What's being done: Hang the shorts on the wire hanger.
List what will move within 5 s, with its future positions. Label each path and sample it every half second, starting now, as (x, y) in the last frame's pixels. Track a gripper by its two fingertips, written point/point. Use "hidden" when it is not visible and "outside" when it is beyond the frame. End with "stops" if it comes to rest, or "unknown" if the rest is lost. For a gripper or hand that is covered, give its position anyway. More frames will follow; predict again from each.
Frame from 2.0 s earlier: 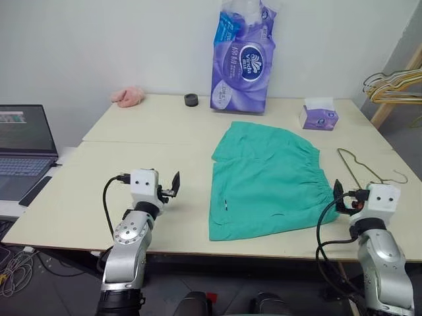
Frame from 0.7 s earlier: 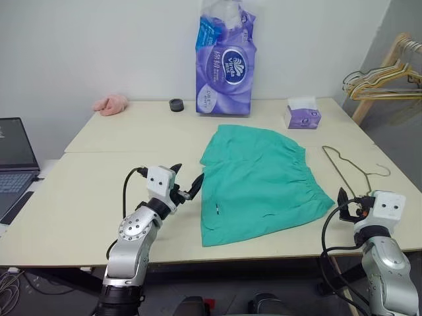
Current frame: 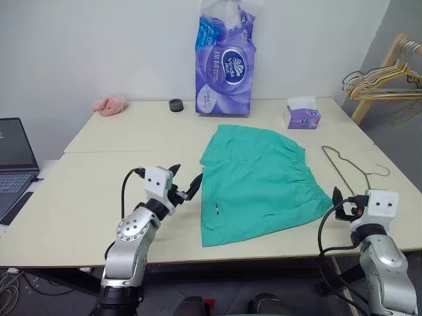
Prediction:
green shorts: (260, 185) (260, 185) (255, 181) (255, 181) (249, 177) (244, 173) (239, 194) (241, 213) (243, 222) (242, 217) (240, 219)
olive wire hanger: (353, 171) (355, 169) (349, 167) (349, 167) (346, 165) (342, 164) (352, 164) (352, 163) (352, 163) (349, 161) (346, 159)
left gripper: (181, 165)/(202, 173) (193, 179)/(214, 196) (214, 215)/(219, 245) (220, 219)/(222, 239) (212, 218)/(214, 230) (203, 217)/(205, 222) (188, 256)/(189, 259) (182, 288)/(184, 291) (194, 278)/(188, 304) (216, 225)/(214, 261) (238, 178)/(244, 210)
right gripper: (335, 186)/(369, 190) (320, 192)/(351, 184) (297, 227)/(316, 201) (307, 225)/(325, 199) (305, 215)/(314, 198) (302, 204)/(302, 196) (306, 229)/(304, 225) (311, 259)/(314, 252) (316, 272)/(318, 240) (335, 231)/(335, 202) (351, 187)/(354, 180)

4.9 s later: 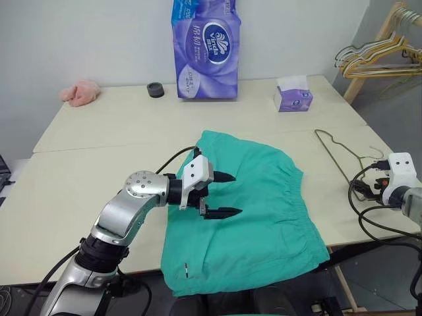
olive wire hanger: (347, 159) (342, 158) (349, 159) (326, 145) (261, 153) (243, 157) (241, 157) (236, 155) (254, 177) (255, 185) (256, 191)
left gripper: (236, 179)/(243, 211) (246, 174)/(250, 209) (246, 163)/(253, 196) (215, 124)/(229, 144) (204, 146)/(213, 163) (210, 164)/(215, 184) (212, 181)/(215, 186) (211, 180)/(213, 184) (219, 194)/(220, 198) (220, 200)/(220, 204) (221, 201)/(221, 206)
right gripper: (351, 188)/(354, 180) (350, 186)/(351, 182) (357, 189)/(358, 186) (357, 174)/(358, 171) (305, 166)/(306, 162) (289, 162)/(290, 157) (287, 163)/(288, 158) (282, 172)/(289, 149) (293, 199)/(300, 180) (291, 210)/(294, 200) (290, 216)/(292, 211)

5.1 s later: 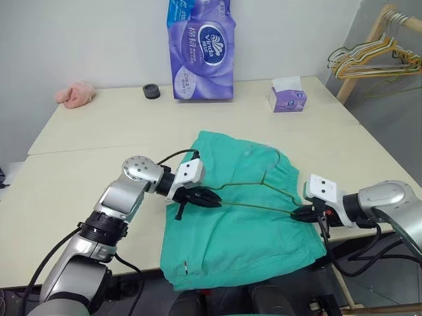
green shorts: (238, 216) (238, 216) (235, 217) (235, 217) (235, 216) (235, 215) (233, 213) (229, 213) (226, 214) (230, 213) (227, 215)
olive wire hanger: (256, 192) (290, 173) (355, 203) (340, 212) (335, 208) (332, 201) (309, 192) (303, 188) (290, 165) (284, 165) (265, 165)
left gripper: (222, 200)/(222, 205) (206, 154)/(210, 171) (219, 180)/(218, 199) (229, 174)/(229, 194) (226, 166)/(227, 186) (222, 161)/(224, 180) (223, 157)/(225, 176) (220, 151)/(224, 170) (223, 136)/(229, 155) (222, 139)/(228, 157) (218, 133)/(224, 161)
right gripper: (290, 217)/(292, 212) (313, 215)/(315, 211) (356, 262)/(358, 259) (342, 271)/(344, 268) (340, 268)/(343, 265) (340, 261)/(342, 258) (316, 246)/(318, 242) (311, 241)/(313, 237) (310, 216)/(313, 212) (307, 212)/(310, 209) (298, 203)/(301, 199)

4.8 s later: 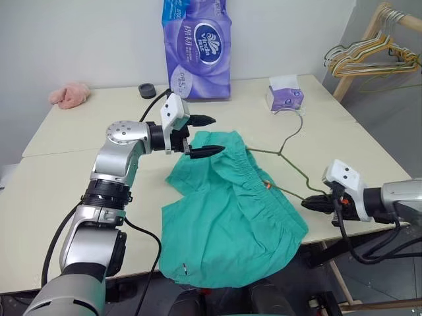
green shorts: (228, 213) (224, 218) (222, 221) (222, 221) (222, 221) (222, 221) (219, 221) (219, 221) (219, 220) stops
olive wire hanger: (270, 162) (258, 169) (250, 175) (251, 178) (248, 181) (249, 190) (248, 191) (250, 189) (252, 185) (252, 181) (251, 176)
left gripper: (216, 121)/(226, 147) (221, 150)/(221, 181) (220, 165)/(221, 192) (218, 167)/(222, 185) (215, 174)/(220, 185) (214, 180)/(219, 187) (214, 181)/(219, 188) (215, 179)/(220, 185) (216, 178)/(221, 183) (216, 173)/(220, 179) (213, 162)/(214, 178)
right gripper: (301, 204)/(303, 200) (295, 202)/(297, 197) (292, 200)/(294, 195) (292, 203)/(294, 198) (291, 205)/(293, 199) (299, 213)/(300, 189) (315, 218)/(324, 192) (307, 217)/(315, 198) (293, 215)/(298, 205) (285, 211)/(287, 207) (285, 206)/(286, 202)

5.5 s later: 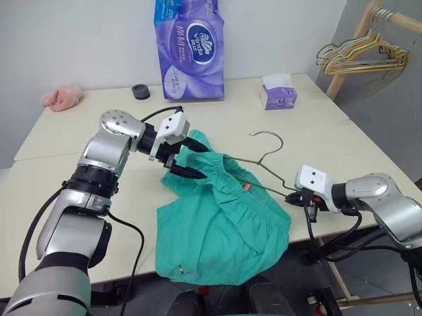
green shorts: (218, 216) (215, 219) (214, 222) (214, 223) (214, 222) (214, 222) (215, 222) (217, 222) (228, 221) (238, 219) (242, 217)
olive wire hanger: (251, 170) (248, 177) (246, 183) (242, 186) (239, 187) (241, 184) (241, 175) (241, 171) (239, 173) (237, 178) (238, 179)
left gripper: (211, 151)/(208, 177) (215, 161)/(208, 191) (216, 172)/(207, 202) (212, 178)/(211, 202) (211, 189)/(214, 198) (211, 188)/(214, 194) (210, 184)/(214, 188) (210, 182)/(214, 186) (208, 184)/(211, 189) (205, 188)/(208, 193) (207, 188)/(210, 193)
right gripper: (285, 201)/(286, 196) (284, 201)/(286, 196) (285, 200)/(287, 195) (284, 199)/(286, 195) (279, 202)/(281, 194) (299, 226)/(309, 204) (275, 232)/(291, 217) (273, 226)/(278, 221) (290, 215)/(292, 212) (307, 205)/(309, 202) (306, 196)/(310, 192)

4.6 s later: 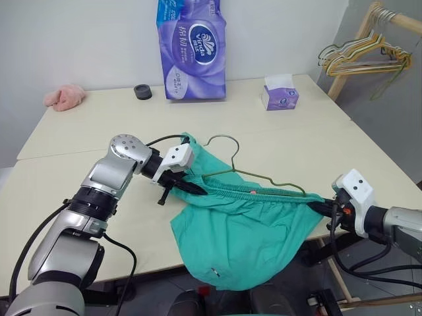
green shorts: (238, 219) (243, 216) (250, 210) (257, 205) (262, 206) stops
olive wire hanger: (237, 178) (238, 179) (243, 177) (251, 176) (256, 181) (257, 182) (255, 182) (254, 180) (256, 177) (259, 174) (260, 174)
left gripper: (205, 190)/(208, 194) (207, 188)/(210, 192) (214, 185)/(217, 189) (222, 184)/(226, 188) (226, 187)/(229, 191) (226, 188)/(229, 192) (226, 186)/(229, 193) (222, 174)/(228, 193) (218, 173)/(222, 186) (213, 173)/(216, 180) (212, 173)/(215, 177)
right gripper: (307, 205)/(309, 201) (306, 194)/(310, 190) (290, 187)/(294, 182) (274, 197)/(279, 165) (301, 208)/(311, 176) (290, 210)/(299, 184) (289, 203)/(294, 192) (289, 200)/(293, 194) (292, 198)/(296, 194) (295, 197)/(298, 193) (297, 198)/(300, 194)

